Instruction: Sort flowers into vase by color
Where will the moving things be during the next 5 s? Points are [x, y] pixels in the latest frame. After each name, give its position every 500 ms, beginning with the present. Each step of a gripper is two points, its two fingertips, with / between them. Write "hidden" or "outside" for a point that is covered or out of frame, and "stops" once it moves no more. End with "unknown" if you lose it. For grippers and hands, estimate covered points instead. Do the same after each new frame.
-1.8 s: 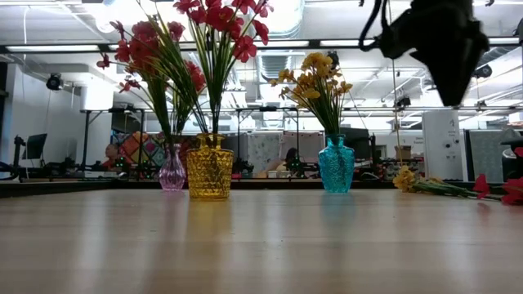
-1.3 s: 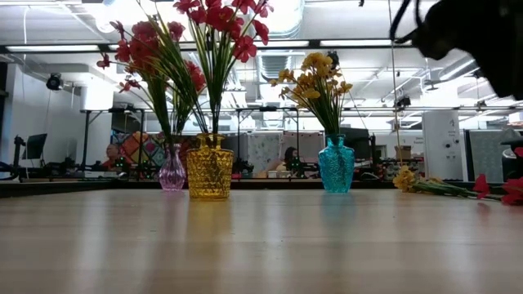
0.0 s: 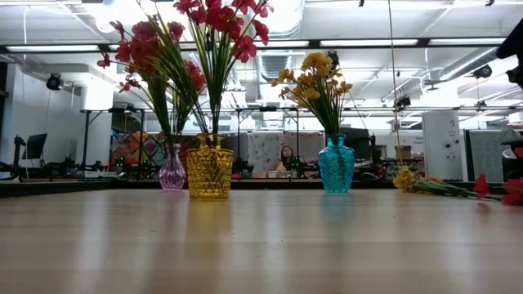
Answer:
red flower bunch: [513, 190] [513, 190] [512, 187] [507, 183] [460, 118] [387, 37] [331, 12] [335, 19] [320, 7] [273, 7] [224, 7]
robot's right gripper: outside outside outside outside outside [356, 22]/[356, 23] outside outside outside outside outside

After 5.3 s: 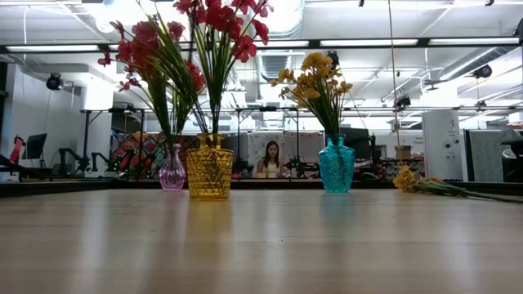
red flower bunch: [195, 7] [176, 12] [186, 23] [190, 31] [190, 33] stops
robot's left gripper: outside outside [104, 38]/[92, 21] [104, 37]/[93, 21] [104, 37]/[93, 21] [112, 32]/[108, 18] [165, 46]/[168, 37] [186, 57]/[194, 50] [192, 53]/[199, 48] [195, 55]/[199, 53] [196, 55]/[198, 54]
robot's right gripper: outside outside [181, 8]/[182, 8] [186, 23]/[186, 23] [186, 27]/[187, 27] [187, 30]/[187, 30] [187, 31]/[187, 31] [183, 30]/[189, 29] [181, 29]/[193, 28] [181, 20]/[196, 20] [233, 72]/[242, 72]

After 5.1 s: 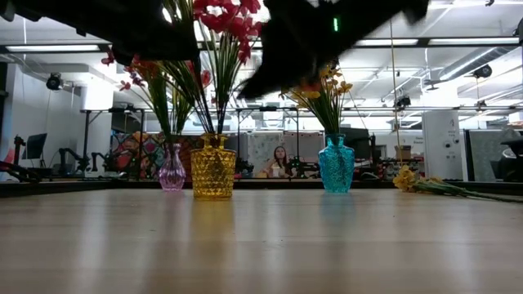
red flower bunch: [190, 36] [190, 37] [190, 38] [191, 42] [193, 47] [196, 51] [197, 53] [200, 54] [207, 57] stops
robot's left gripper: [196, 55]/[198, 54] [196, 55]/[198, 53] [197, 59]/[199, 57] [199, 63]/[201, 62] [203, 74]/[205, 73] [205, 86]/[208, 86] [205, 88]/[208, 86] [202, 86]/[214, 82] [169, 93]/[181, 97] [138, 72]/[144, 73] [120, 49]/[117, 45]
robot's right gripper: [238, 95]/[247, 95] [254, 122]/[264, 125] [257, 152]/[268, 151] [250, 146]/[259, 146] [249, 147]/[258, 146] [248, 146]/[257, 147] [248, 146]/[257, 147] [254, 161]/[263, 161] [258, 157]/[267, 157] [274, 165]/[283, 165] [329, 153]/[339, 154]

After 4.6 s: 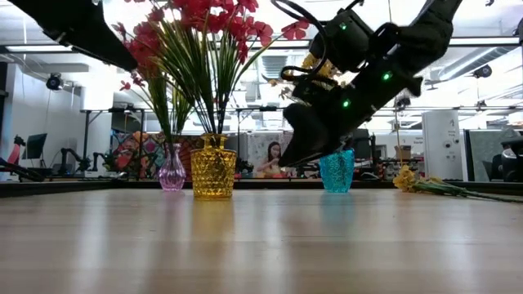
yellow flower bunch: [435, 186] [435, 186] [435, 186] [435, 186] [434, 186] [431, 186] [423, 175] [401, 131] [359, 63] [340, 32] [334, 40]
robot's left gripper: [131, 69]/[136, 68] [118, 37]/[114, 33] [115, 15]/[110, 11] stops
robot's right gripper: [280, 164]/[289, 164] [350, 153]/[360, 153] [401, 155]/[415, 152] [414, 166]/[437, 159] [424, 192]/[446, 187] [428, 193]/[435, 191] [429, 186]/[431, 186] [395, 136]/[396, 137] [346, 59]/[347, 60] [334, 17]/[335, 18] [328, 36]/[329, 36]

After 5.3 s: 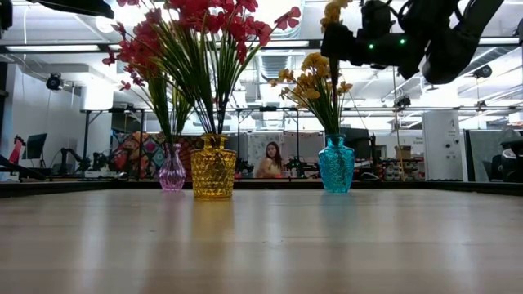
yellow flower bunch: [333, 45] [333, 48] [333, 51] [332, 56] [330, 60] [329, 64] [329, 74] [329, 81] stops
robot's left gripper: [113, 15]/[109, 12] [113, 16]/[109, 12] [113, 16]/[109, 12] [113, 15]/[109, 12] [113, 16]/[109, 12] [113, 15]/[109, 12] [113, 16]/[109, 12] [113, 16]/[109, 12] [113, 16]/[109, 12] [107, 1]/outside outside
robot's right gripper: [329, 44]/[330, 44] [328, 49]/[329, 50] [329, 53]/[330, 53] [327, 58]/[328, 58] [325, 64]/[326, 64] [324, 66]/[326, 66] [318, 77]/[328, 76] [323, 83]/[337, 78] [324, 79]/[340, 73] [335, 64]/[353, 57] [340, 39]/[356, 37]

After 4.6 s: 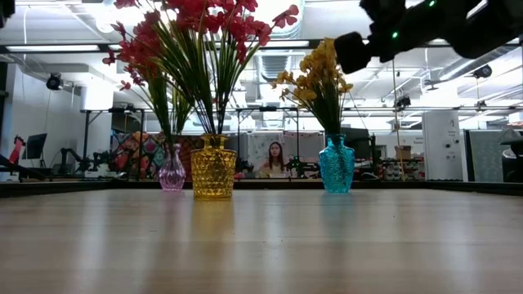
robot's left gripper: outside outside outside outside outside outside outside outside outside [17, 48]/[17, 48] [26, 32]/[26, 32]
robot's right gripper: [338, 59]/[356, 53] [336, 30]/[349, 32] [339, 19]/[348, 30] [347, 30]/[353, 40] [351, 30]/[356, 41] [353, 10]/[354, 22] outside/[379, 15] outside/[403, 15] [422, 9]/[416, 26] [420, 24]/[413, 39] outside

